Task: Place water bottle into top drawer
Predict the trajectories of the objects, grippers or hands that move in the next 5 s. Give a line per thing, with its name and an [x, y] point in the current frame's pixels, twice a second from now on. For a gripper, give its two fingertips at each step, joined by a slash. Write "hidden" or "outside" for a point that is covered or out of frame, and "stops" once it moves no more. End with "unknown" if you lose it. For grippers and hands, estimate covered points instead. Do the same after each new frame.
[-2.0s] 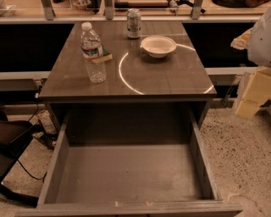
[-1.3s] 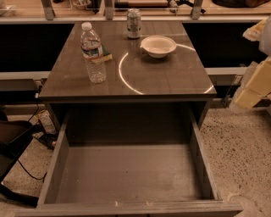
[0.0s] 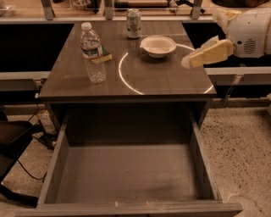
robot gripper: [183, 63]/[214, 14] [173, 67]/[203, 21] [162, 71]/[193, 28] [143, 74]/[176, 37] [128, 73]/[163, 39] [116, 70]/[146, 35] [103, 67]/[131, 33] [93, 66]/[120, 34] [83, 66]/[110, 37] [79, 58]/[96, 41] [78, 53]/[87, 42]

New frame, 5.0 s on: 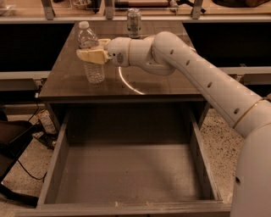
clear plastic water bottle: [91, 53] [88, 54] [87, 55] [87, 50] [90, 54] [96, 70] [108, 97] [117, 111] [117, 121] [110, 129] [104, 136]
robot gripper: [78, 53]/[87, 42] [76, 54]/[85, 43] [75, 54]/[84, 43] [74, 49]/[84, 37] [76, 54]/[86, 41] [81, 71]/[91, 56] [94, 100]/[103, 83] [104, 112]/[113, 97] [105, 122]/[114, 108] [99, 132]/[108, 117] [94, 140]/[102, 125]

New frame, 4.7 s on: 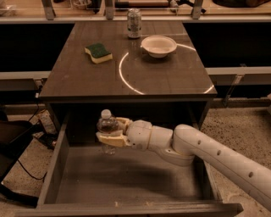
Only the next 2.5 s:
clear plastic water bottle: [108, 132] [103, 139] [100, 144] [98, 147] stops
robot gripper: [97, 135]/[106, 120] [92, 143]/[100, 128] [89, 149]/[96, 132] [88, 152]/[94, 136] [87, 153]/[93, 137] [87, 153]/[93, 137]

